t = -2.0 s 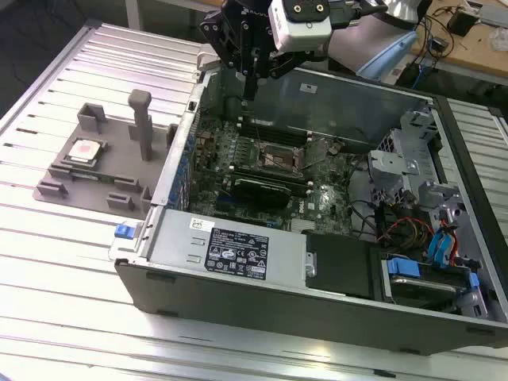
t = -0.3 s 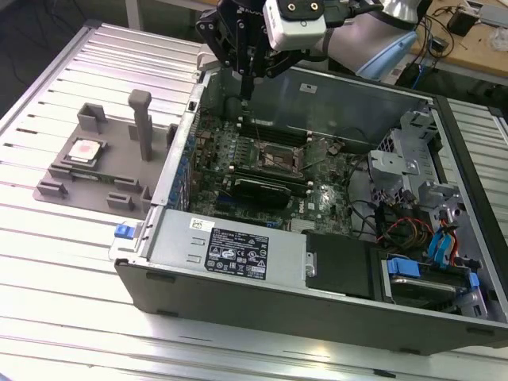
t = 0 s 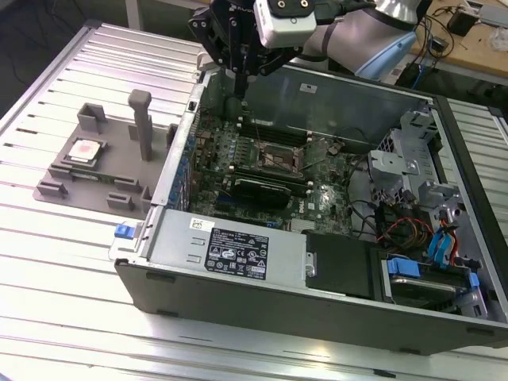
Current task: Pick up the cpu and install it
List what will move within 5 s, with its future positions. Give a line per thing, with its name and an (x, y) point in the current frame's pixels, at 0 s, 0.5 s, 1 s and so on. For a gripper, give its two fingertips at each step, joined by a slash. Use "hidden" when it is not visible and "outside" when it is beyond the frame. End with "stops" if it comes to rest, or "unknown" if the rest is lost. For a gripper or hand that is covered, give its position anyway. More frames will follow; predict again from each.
black two-finger gripper: (237, 97)/(241, 98) (233, 95)/(237, 96) (227, 92)/(231, 93) (220, 89)/(225, 90) (210, 86)/(215, 87) (201, 83)/(205, 84) (192, 80)/(197, 81) (183, 77)/(188, 78) (173, 75)/(178, 76) (164, 73)/(168, 74) (153, 71)/(158, 72)

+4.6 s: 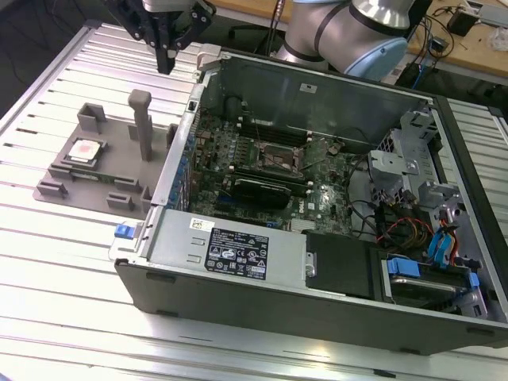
black two-finger gripper: (162, 72)/(167, 73) (151, 71)/(156, 72) (142, 72)/(147, 73) (135, 75)/(140, 76) (127, 75)/(132, 76) (113, 77)/(118, 78) (102, 79)/(106, 80) (94, 82)/(98, 82) (88, 84)/(93, 85) (83, 87)/(88, 88) (79, 89)/(84, 90)

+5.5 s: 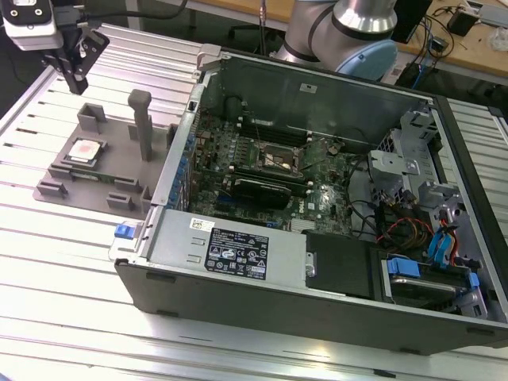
black two-finger gripper: (75, 92)/(79, 93) (73, 94)/(78, 95) (73, 94)/(78, 95) (73, 95)/(78, 96) (73, 97)/(78, 98) (74, 100)/(79, 101) (74, 103)/(79, 104) (75, 106)/(80, 107) (75, 109)/(80, 110) (73, 111)/(77, 112) (71, 114)/(76, 115)

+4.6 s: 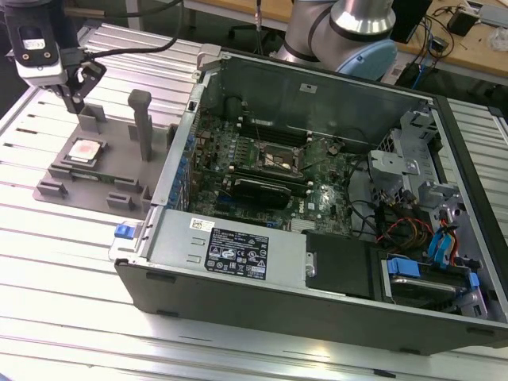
black two-finger gripper: (72, 112)/(77, 113) (71, 114)/(76, 115) (70, 117)/(75, 118) (70, 121)/(75, 121) (70, 122)/(75, 123) (71, 124)/(75, 125) (71, 125)/(75, 125) (72, 127)/(76, 128) (73, 131)/(78, 132) (74, 136)/(79, 136) (74, 139)/(79, 139)

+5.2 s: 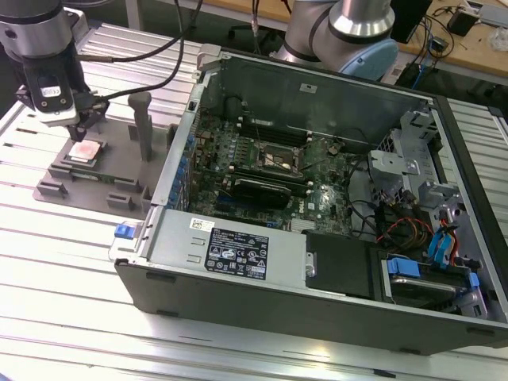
black two-finger gripper: (75, 140)/(79, 141) (76, 143)/(81, 144) (77, 146)/(82, 147) (78, 148)/(83, 149) (75, 148)/(85, 150) (72, 148)/(88, 151) (69, 148)/(91, 151) (67, 148)/(94, 152) (67, 148)/(95, 152) stops

